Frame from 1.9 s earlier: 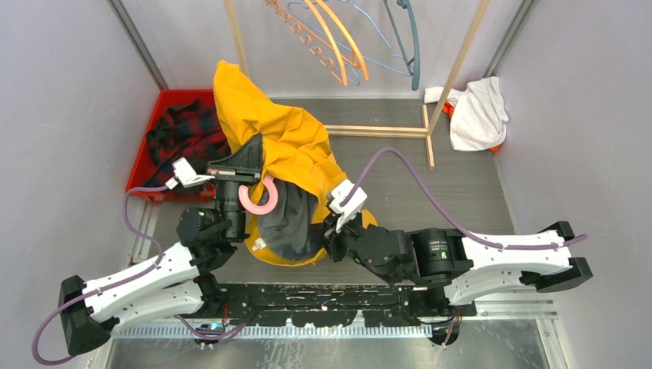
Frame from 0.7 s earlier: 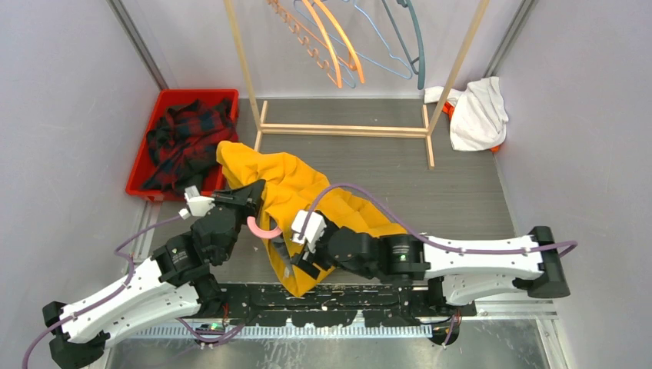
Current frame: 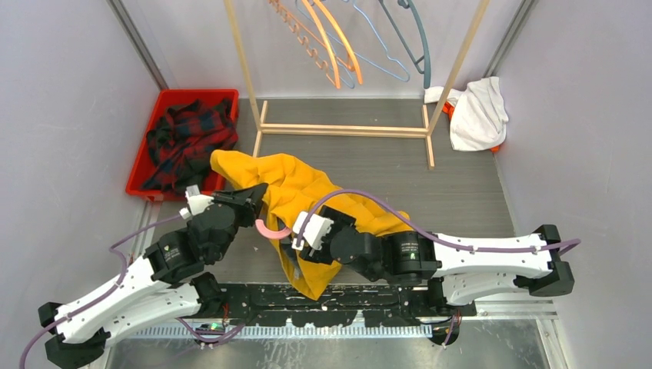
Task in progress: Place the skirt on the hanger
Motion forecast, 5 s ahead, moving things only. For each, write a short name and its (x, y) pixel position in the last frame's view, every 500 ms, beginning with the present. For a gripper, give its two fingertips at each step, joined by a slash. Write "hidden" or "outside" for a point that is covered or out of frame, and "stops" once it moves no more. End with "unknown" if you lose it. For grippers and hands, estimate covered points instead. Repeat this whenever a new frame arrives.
yellow skirt: (306, 216) (304, 215) (302, 214) (304, 224) (325, 233) (384, 213) (410, 205) (395, 215) (397, 208) (413, 160) (430, 105)
pink hanger: (287, 212) (289, 212) (290, 212) (296, 214) (323, 208) (394, 180) (423, 167) (398, 164) (408, 151) (430, 101) (446, 44)
teal plastic hanger: (412, 36) (412, 36) (412, 36) (412, 36) (412, 36) (412, 36) (412, 36) (412, 36) (412, 36) (411, 30) (410, 21)
robot's left gripper: (265, 187)/(265, 185) (268, 189)/(268, 187) (267, 189)/(267, 187) (258, 185)/(259, 180) (229, 157)/(236, 141) (234, 157)/(248, 145) (260, 179)/(287, 170) (273, 195)/(301, 191) stops
robot's right gripper: (311, 236)/(323, 212) (317, 214)/(330, 192) (308, 218)/(317, 200) (306, 216)/(309, 211) (334, 231)/(337, 227) (398, 202)/(403, 200) (423, 189)/(428, 188) (393, 187)/(398, 186) (404, 173)/(408, 174) (430, 125)/(434, 126) (438, 67)/(442, 68)

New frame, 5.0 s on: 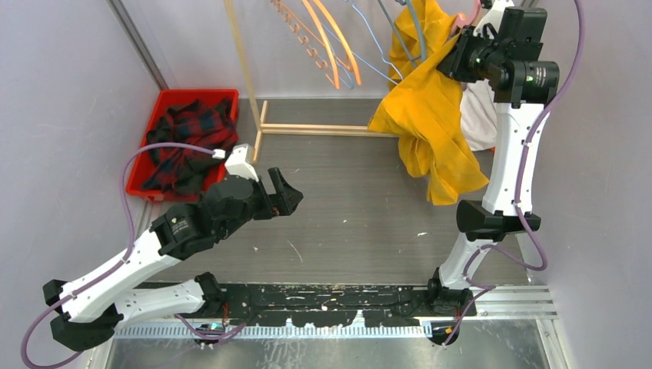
yellow skirt: (430, 104) (424, 90) (426, 77) (420, 73) (418, 84) (420, 101) (423, 106) (427, 107) (428, 103) (428, 96) (422, 92)
pink hanger: (446, 43) (436, 25) (440, 11) (437, 12) (441, 26) (447, 41) (450, 45) (452, 45) (451, 40) (448, 33) (442, 29)
wooden clothes rack: (348, 67) (348, 67) (348, 67) (349, 67) (349, 66) (349, 66) (347, 70) (344, 77) (342, 86) (341, 95) (340, 99)
teal plastic hanger: (410, 20) (399, 10) (390, 3) (388, 2) (392, 8) (399, 18) (401, 24) (401, 27) (398, 32) (395, 35) (391, 38)
robot's left gripper: (272, 197)/(301, 194) (283, 205)/(313, 203) (308, 192)/(336, 191) (311, 189)/(339, 188) (312, 146)/(333, 141) (313, 108)/(334, 104) (317, 115)/(337, 113) (319, 132)/(338, 131) (322, 153)/(340, 153) (320, 161)/(338, 160) (319, 162)/(337, 162)
robot's right gripper: (438, 66)/(442, 67) (434, 38)/(438, 38) (445, 14)/(448, 15) (436, 18)/(439, 19) (432, 39)/(435, 40) (434, 65)/(437, 66) (435, 66)/(439, 67) (438, 66)/(442, 67) (443, 47)/(447, 47) (438, 46)/(441, 46) (429, 45)/(433, 45)

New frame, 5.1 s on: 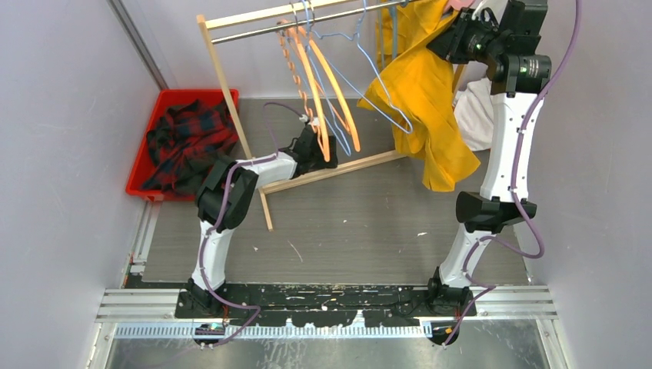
yellow skirt: (421, 92) (418, 95) (408, 101) (406, 95) (395, 88) (399, 95) (409, 103) (423, 108) (428, 105) (427, 100) (420, 98)
pink hanger: (440, 29) (438, 32) (423, 42) (420, 35) (411, 31) (414, 34) (423, 39) (432, 43) (434, 46) (433, 47) (428, 45)
wooden clothes rack: (339, 100) (339, 100) (338, 103) (337, 102) (336, 102) (339, 104) (342, 108) (347, 115) (347, 116) (346, 116) (340, 110)
teal plastic hanger: (389, 39) (390, 39) (385, 44) (383, 43) (378, 39) (381, 42) (387, 49) (392, 57) (391, 68) (396, 75) (391, 70)
robot's left gripper: (319, 162)/(337, 162) (319, 163)/(337, 163) (319, 165)/(337, 165) (318, 165)/(336, 165) (317, 165)/(335, 165) (316, 166)/(334, 166) (311, 172)/(330, 172) (305, 181)/(323, 181) (306, 187)/(325, 188) (293, 203)/(314, 203) (268, 205)/(289, 203)
robot's right gripper: (427, 44)/(430, 45) (428, 50)/(432, 50) (413, 62)/(417, 62) (410, 53)/(414, 53) (400, 47)/(403, 48) (402, 48)/(405, 49) (411, 61)/(421, 63) (415, 59)/(447, 64) (442, 58)/(477, 67) (454, 64)/(491, 74) (449, 78)/(485, 88)

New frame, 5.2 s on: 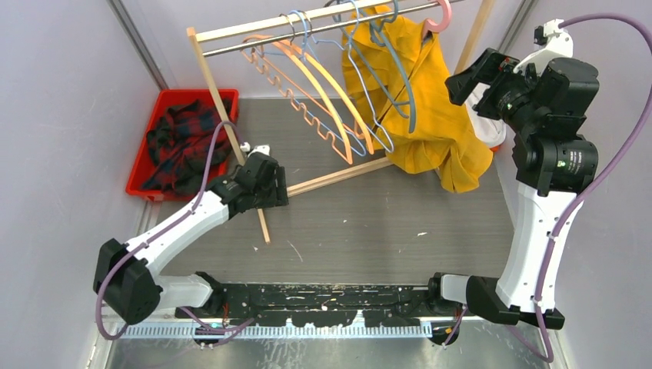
wooden clothes rack: (337, 107) (336, 100) (337, 100) (337, 101) (337, 101) (338, 100) (340, 93) (342, 85) (344, 77) stops
teal plastic hanger: (388, 67) (397, 58) (395, 57) (402, 58) (396, 62) (399, 64) (395, 59) (386, 54) (380, 47) (377, 48) (374, 49)
robot's left gripper: (264, 201)/(285, 198) (265, 181)/(285, 178) (273, 170)/(291, 168) (296, 200)/(314, 200) (262, 203)/(280, 198) (236, 183)/(254, 174) (237, 166)/(253, 158) (233, 148)/(249, 140) (236, 136)/(253, 128) (218, 139)/(245, 125) (205, 161)/(233, 146)
robot's right gripper: (449, 80)/(485, 90) (462, 85)/(495, 101) (471, 82)/(503, 101) (471, 88)/(502, 107) (484, 93)/(515, 117) (487, 95)/(516, 121) (482, 99)/(510, 125) (478, 103)/(506, 128) (474, 107)/(500, 132) (464, 109)/(488, 133) (439, 121)/(460, 139)

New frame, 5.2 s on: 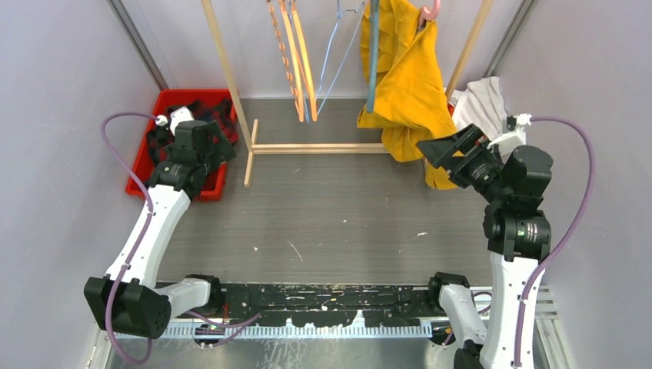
red and black plaid skirt: (189, 145) (189, 145) (189, 145) (189, 145) (187, 143) (198, 149) (212, 162) (225, 180) (243, 202) (295, 222) (300, 229)
red plastic bin: (185, 144) (185, 144) (185, 144) (185, 144) (185, 144) (185, 144) (185, 144) (185, 144) (185, 144) (200, 162) (201, 165)
teal plastic hanger: (373, 49) (382, 49) (387, 48) (390, 47) (390, 47) (387, 48) stops
robot's left gripper: (198, 165)/(227, 148) (181, 165)/(208, 147) (175, 159)/(202, 145) (198, 171)/(199, 171) (193, 129)/(194, 128) (201, 98)/(201, 98) (237, 107)/(237, 106) (263, 187)/(263, 187) (322, 261)/(322, 261) (394, 281)/(395, 281) (345, 255)/(362, 264)
robot's right gripper: (420, 141)/(438, 157) (376, 197)/(395, 206) (354, 209)/(375, 215) (352, 210)/(373, 215) (351, 209)/(372, 214) (352, 209)/(373, 213) (353, 209)/(374, 213) (353, 208)/(374, 213) (353, 210)/(374, 215) (374, 213)/(400, 216) (368, 215)/(394, 219)

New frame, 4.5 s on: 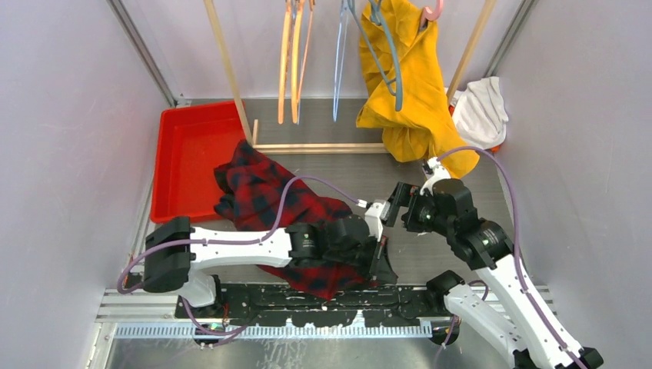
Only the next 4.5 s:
red and black plaid skirt: (295, 222) (300, 229) (305, 234) (305, 234) (307, 228) (342, 229) (352, 232) stops
red plastic bin: (200, 162) (201, 165) (202, 167) (202, 167) (202, 167) (202, 167) (202, 167) (183, 158) (180, 145) (182, 138)
robot's left gripper: (395, 281)/(395, 282) (344, 254)/(361, 263) (272, 240)/(302, 238) (244, 247)/(273, 239) (235, 248)/(264, 239) (236, 249)/(264, 235) (241, 241)/(262, 221) (211, 234)/(224, 210) (216, 208)/(231, 188) (219, 202)/(234, 182)
robot's right gripper: (374, 213)/(400, 217) (367, 216)/(393, 219) (332, 221)/(359, 216) (300, 210)/(323, 199) (326, 191)/(327, 190) (372, 196)/(373, 196) (383, 210)/(384, 209) (379, 214)/(380, 213) stops

